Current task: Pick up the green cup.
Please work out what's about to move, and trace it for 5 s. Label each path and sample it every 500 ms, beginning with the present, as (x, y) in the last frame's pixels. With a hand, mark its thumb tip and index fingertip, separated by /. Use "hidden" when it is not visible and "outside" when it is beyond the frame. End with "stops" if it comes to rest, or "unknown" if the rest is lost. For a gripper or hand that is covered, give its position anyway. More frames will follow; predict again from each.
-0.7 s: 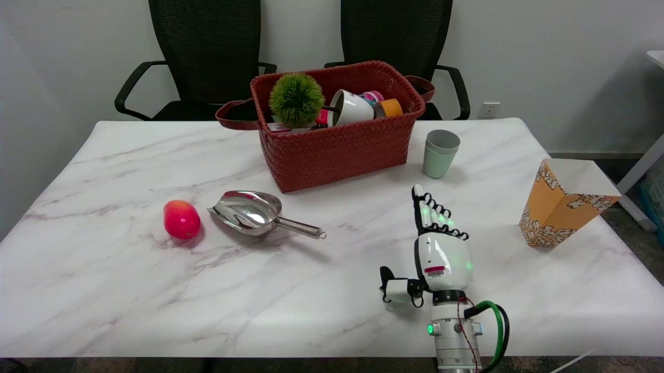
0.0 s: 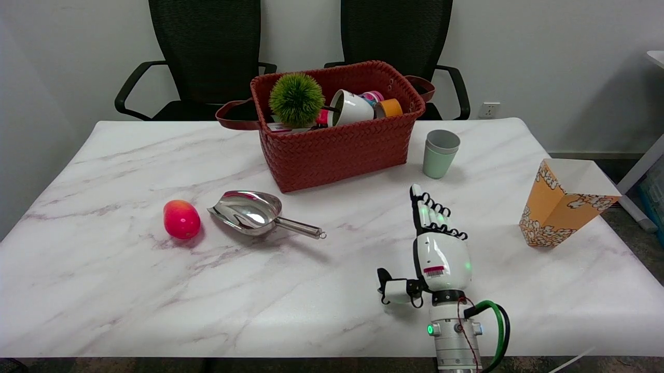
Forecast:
five-fingered robot hand: (381, 270)/(414, 188) (377, 262)/(423, 178) (380, 244)/(435, 167) (387, 220)/(449, 156) (394, 196)/(463, 144) (404, 180)/(473, 139) (415, 170)/(480, 137) (425, 160)/(486, 135) (422, 155)/(477, 132) (414, 154)/(466, 132) (410, 154)/(460, 134)

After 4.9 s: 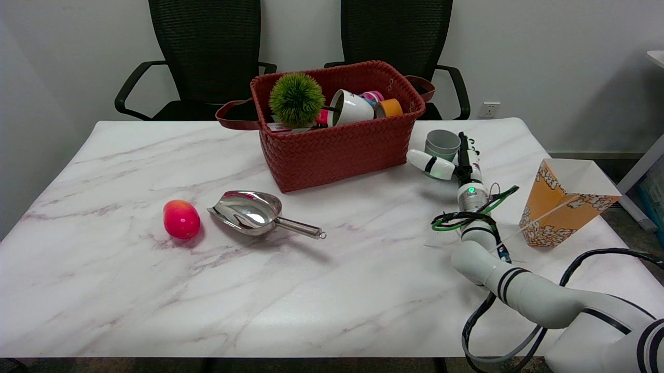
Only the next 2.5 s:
green cup: (441, 153) (441, 155) (440, 157) (441, 150) (444, 130) (446, 111)
five-fingered robot hand: (410, 154)/(461, 134) (411, 153)/(457, 135) (412, 151)/(453, 136) (413, 142)/(451, 129) (415, 121)/(455, 110) (416, 99)/(458, 90)

